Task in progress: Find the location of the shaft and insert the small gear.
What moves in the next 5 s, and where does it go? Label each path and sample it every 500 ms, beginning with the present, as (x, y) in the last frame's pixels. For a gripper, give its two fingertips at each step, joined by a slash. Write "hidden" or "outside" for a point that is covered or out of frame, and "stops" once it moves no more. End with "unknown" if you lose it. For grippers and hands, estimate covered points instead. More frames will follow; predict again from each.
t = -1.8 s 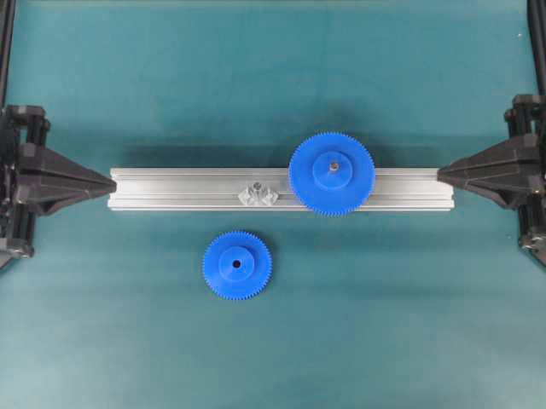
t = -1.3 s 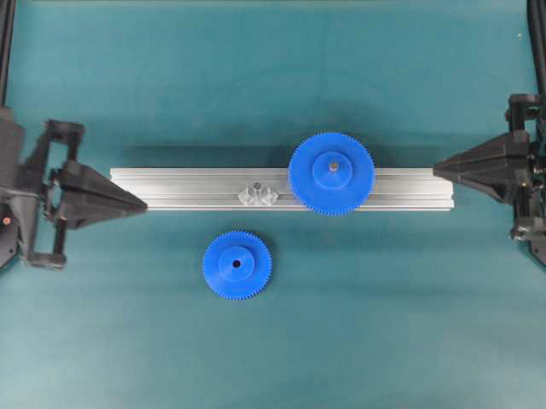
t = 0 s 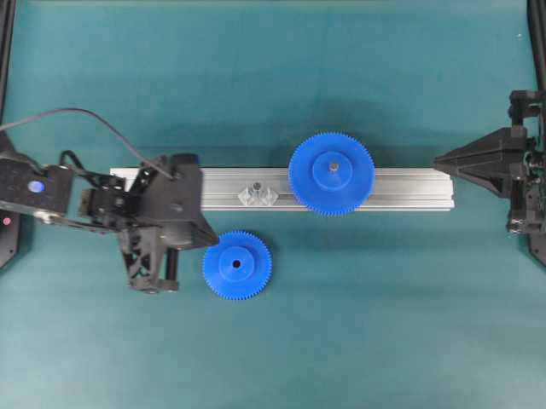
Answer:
robot's left gripper: (213, 240)/(213, 242) (225, 252)/(225, 254) (237, 260)/(237, 262) (237, 261)/(237, 263) (240, 262)/(239, 264) (240, 243)/(237, 284) (243, 236)/(239, 292) (242, 238)/(239, 292) (243, 235)/(241, 289) stops

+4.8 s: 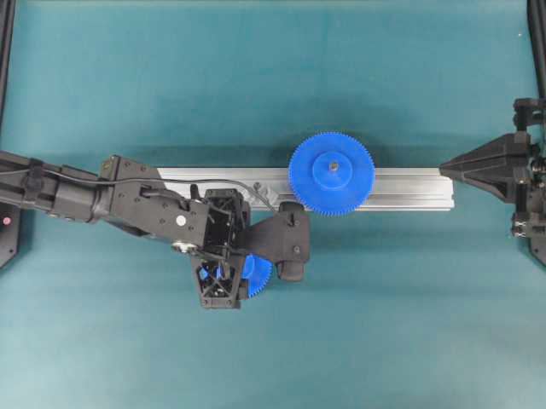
small blue gear: (237, 265) (237, 265) (237, 265) (237, 265) (239, 262) (242, 256) (247, 243) (255, 222) (258, 205) (259, 195) (261, 186)
robot's left gripper: (242, 236)/(240, 289) (240, 246)/(238, 284) (240, 246)/(239, 284) (242, 246)/(240, 283) (245, 243)/(244, 281) (243, 234)/(242, 275) (248, 221)/(247, 263) (257, 199)/(257, 241) (259, 178)/(259, 221) (262, 166)/(263, 208) (263, 164)/(265, 205)

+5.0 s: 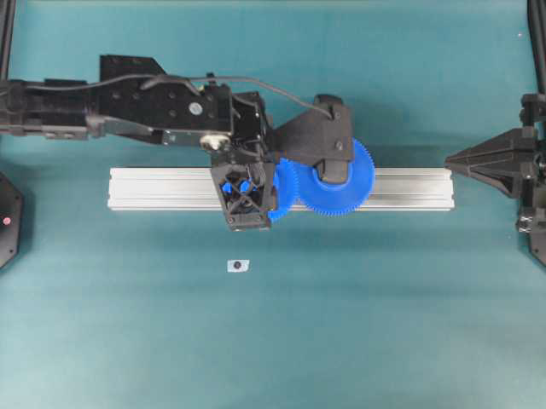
robot's left gripper: (263, 164)/(265, 205) (262, 169)/(263, 209) (260, 170)/(262, 210) (257, 163)/(260, 201) (256, 163)/(258, 202) (258, 163)/(259, 201) (256, 154)/(258, 205) (258, 148)/(261, 199) (259, 149)/(262, 200) (263, 151)/(266, 203) (263, 156)/(266, 209)

